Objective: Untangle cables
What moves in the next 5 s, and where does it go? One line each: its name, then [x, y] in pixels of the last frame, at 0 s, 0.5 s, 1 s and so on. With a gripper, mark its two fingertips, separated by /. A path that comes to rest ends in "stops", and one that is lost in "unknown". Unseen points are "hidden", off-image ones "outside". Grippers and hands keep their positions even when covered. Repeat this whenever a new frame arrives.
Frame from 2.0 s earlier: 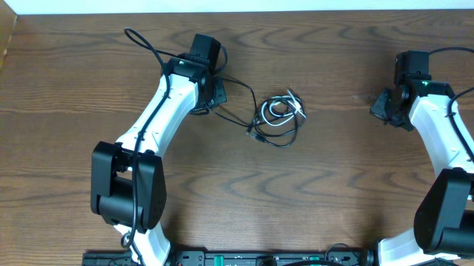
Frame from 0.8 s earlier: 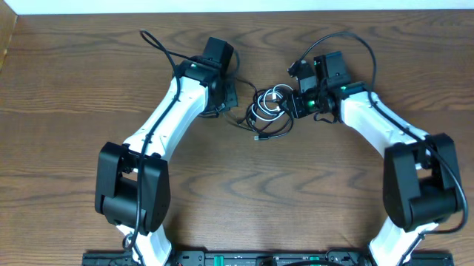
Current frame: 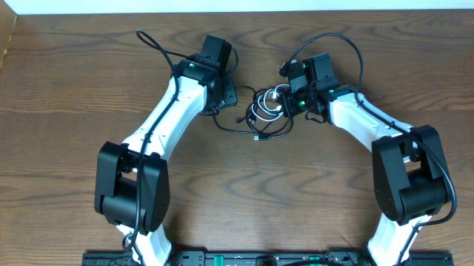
white cable: [270, 103] [270, 103] [270, 104] [284, 113] [280, 112] [280, 112] [281, 112] [273, 113] [268, 111] [262, 110] [256, 108]
long black cable: [269, 115] [269, 115] [270, 116] [278, 118] [278, 117] [278, 117] [278, 117] [275, 121] [272, 123] [269, 122] [265, 120]
short black cable: [243, 112] [243, 112] [244, 113] [251, 114] [252, 117] [253, 118] [255, 119] [253, 120] [250, 120] [246, 120] [242, 119]
robot's left gripper: [216, 103]/[230, 99] [221, 101]/[236, 97] [233, 103]/[247, 99] [238, 99]/[252, 94] [249, 99]/[265, 96] [261, 100]/[287, 99] [274, 114]/[275, 114] [275, 99]/[277, 99] [275, 87]/[276, 87] [271, 80]/[272, 80] [262, 72]/[264, 72]
robot's right gripper: [278, 100]/[279, 100] [278, 101]/[280, 100] [277, 101]/[277, 101] [290, 78]/[290, 78] [292, 86]/[294, 85] [314, 82]/[327, 81] [319, 84]/[334, 83] [316, 86]/[331, 85] [293, 93]/[304, 90] [288, 95]/[299, 91] [277, 103]/[285, 97]

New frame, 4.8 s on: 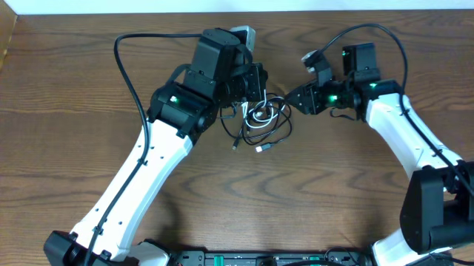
white cable: [258, 110] [253, 105] [251, 104] [242, 94] [237, 87] [235, 87] [233, 87] [233, 88] [233, 86] [236, 83] [237, 85]
long black cable: [267, 122] [262, 118] [261, 117] [250, 111] [242, 105] [237, 103] [234, 103] [234, 103] [234, 101] [238, 98] [246, 99]
short black cable: [244, 120] [240, 117] [239, 117] [230, 112] [224, 108] [221, 108] [218, 108] [217, 107] [217, 106] [220, 105] [224, 114]
robot's left gripper: [266, 74]/[267, 74] [259, 70]/[260, 70] [255, 66]/[256, 66] [239, 47]/[240, 46] [238, 41]/[239, 40] [237, 41]/[238, 39] [237, 41]/[238, 40] [237, 40]/[238, 39] [238, 40]/[238, 38] [237, 40]/[238, 38] [222, 50]/[223, 48]
robot's right gripper: [284, 99]/[294, 94] [278, 108]/[287, 103] [280, 109]/[288, 105] [249, 116]/[257, 109] [233, 119]/[239, 113] [228, 116]/[235, 111] [220, 120]/[226, 116] [220, 121]/[226, 116] [207, 122]/[215, 114] [215, 118]/[216, 117] [231, 116]/[231, 116]

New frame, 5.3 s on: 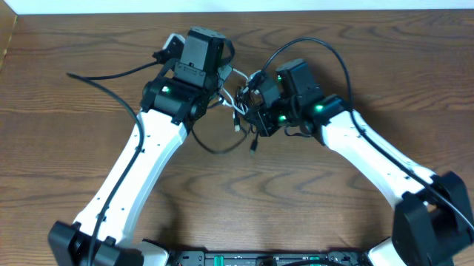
white cable: [236, 89] [246, 100] [257, 106] [277, 107] [279, 110] [278, 110] [277, 113] [266, 112] [254, 111] [245, 110] [245, 110]
long black cable: [250, 103] [261, 103] [277, 97] [314, 94] [321, 103] [307, 105] [296, 118] [287, 124] [277, 129] [270, 134] [270, 134]
short black cable: [227, 128] [234, 132] [247, 132] [274, 128] [278, 129] [278, 129] [278, 131] [276, 136] [275, 141] [274, 145] [274, 145]
robot's left gripper: [214, 70]/[215, 69] [218, 90]/[219, 89] [224, 109]/[225, 108] [225, 112]/[226, 112] [232, 116]/[233, 116] [246, 125]/[248, 124] [246, 128]/[247, 128] [251, 86]/[252, 86] [236, 75]/[237, 75] [209, 75]/[210, 74] [208, 76]/[210, 76]
robot's right gripper: [246, 118]/[246, 118] [266, 114]/[266, 114] [294, 84]/[294, 84] [370, 79]/[370, 79] [354, 101]/[354, 101] [326, 104]/[348, 106] [317, 56]/[339, 54] [295, 71]/[315, 67] [270, 100]/[284, 99] [241, 126]/[254, 127] [235, 131]/[244, 131]

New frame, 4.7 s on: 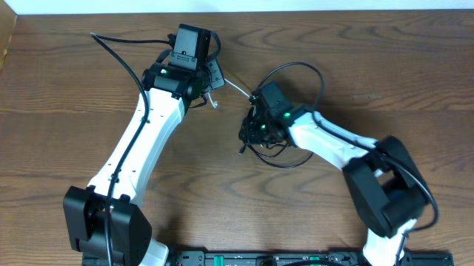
white cable: [245, 110] [245, 110] [244, 109] [238, 101] [232, 93] [218, 120] [227, 116] [243, 112] [247, 115] [250, 115] [256, 113]
long black cable: [270, 134] [270, 134] [269, 133] [262, 124] [256, 115] [258, 112] [283, 116] [307, 115] stops
short black cable: [274, 145] [274, 145] [272, 144] [258, 134] [243, 124] [234, 132] [238, 132] [247, 133] stops
robot's left gripper: [208, 76]/[210, 75] [208, 76]/[210, 76] [208, 77]/[209, 77] [208, 78]/[209, 78] [204, 81]/[205, 81] [189, 89]/[191, 88] [198, 92]/[199, 92] [230, 98]/[231, 98] [245, 107]/[246, 107] [262, 92]/[263, 93] [265, 72]/[266, 73]
robot's right gripper: [239, 136]/[251, 136] [235, 131]/[245, 131] [235, 131]/[244, 131] [240, 131]/[240, 131] [236, 107]/[236, 107] [291, 68]/[291, 68] [373, 78]/[373, 78] [392, 72]/[392, 72] [372, 57]/[392, 66] [332, 66]/[351, 70] [303, 77]/[322, 77]

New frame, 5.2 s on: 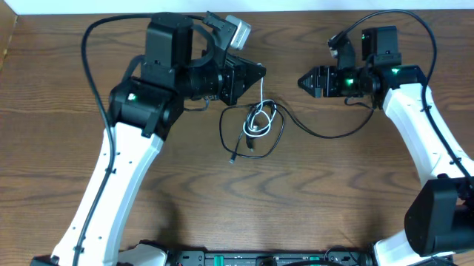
white cable: [259, 113] [261, 108] [258, 106] [262, 103] [265, 100] [269, 88] [268, 77] [278, 96] [278, 114] [269, 116] [270, 117]
long black cable: [307, 115] [307, 114] [307, 113] [313, 111] [319, 108] [330, 106] [329, 100] [329, 98] [331, 100] stops
short black cable: [250, 132] [251, 131] [250, 130] [251, 130] [252, 130] [265, 128] [272, 121] [280, 120] [285, 124] stops
robot's left gripper: [264, 69]/[265, 70] [266, 58]/[267, 59] [262, 54]/[263, 54] [260, 55]/[261, 55] [255, 50]/[256, 50] [233, 20]/[234, 20] [220, 51]/[222, 51] [219, 69]/[238, 69] [240, 80]/[257, 84] [240, 81]/[257, 85] [269, 98]/[284, 102]
robot's right gripper: [299, 83]/[318, 83] [291, 94]/[306, 92] [266, 115]/[280, 112] [259, 116]/[268, 115] [266, 118]/[266, 118] [290, 118]/[290, 118] [285, 101]/[285, 101] [297, 93]/[297, 93] [299, 104]/[301, 105] [287, 105]/[302, 107] [343, 94]/[358, 101]

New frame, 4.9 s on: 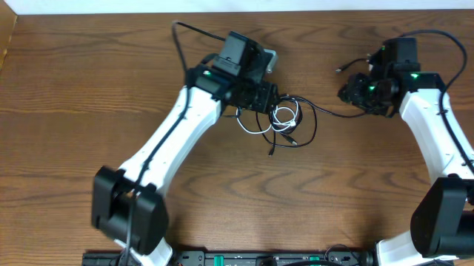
white cable: [270, 117] [270, 117] [270, 116] [269, 115] [269, 115] [269, 115] [273, 112] [278, 107] [277, 104] [276, 100] [276, 95]
long black cable: [331, 101] [331, 101] [331, 101] [331, 101] [331, 101] [331, 102] [333, 100] [335, 97] [334, 95] [333, 91] [332, 87]
short black cable: [285, 127] [285, 127] [285, 127] [285, 127] [285, 127] [285, 127] [287, 126] [287, 124] [283, 122] [280, 116] [278, 111]
robot's left gripper: [266, 97]/[281, 101] [288, 115]/[302, 120] [288, 114]/[299, 118] [289, 116]/[301, 120] [289, 117]/[298, 120] [291, 121]/[292, 121] [305, 89]/[306, 89] [296, 87]/[298, 87] [297, 83]/[298, 84] [302, 80]/[303, 80] [302, 72]/[303, 72]
robot's right gripper: [340, 93]/[355, 101] [347, 95]/[362, 102] [348, 96]/[362, 103] [347, 98]/[362, 104] [348, 98]/[362, 105] [347, 98]/[362, 104] [327, 89]/[339, 92] [309, 86]/[317, 86] [289, 86]/[296, 83] [285, 71]/[292, 69] [282, 73]/[288, 74]

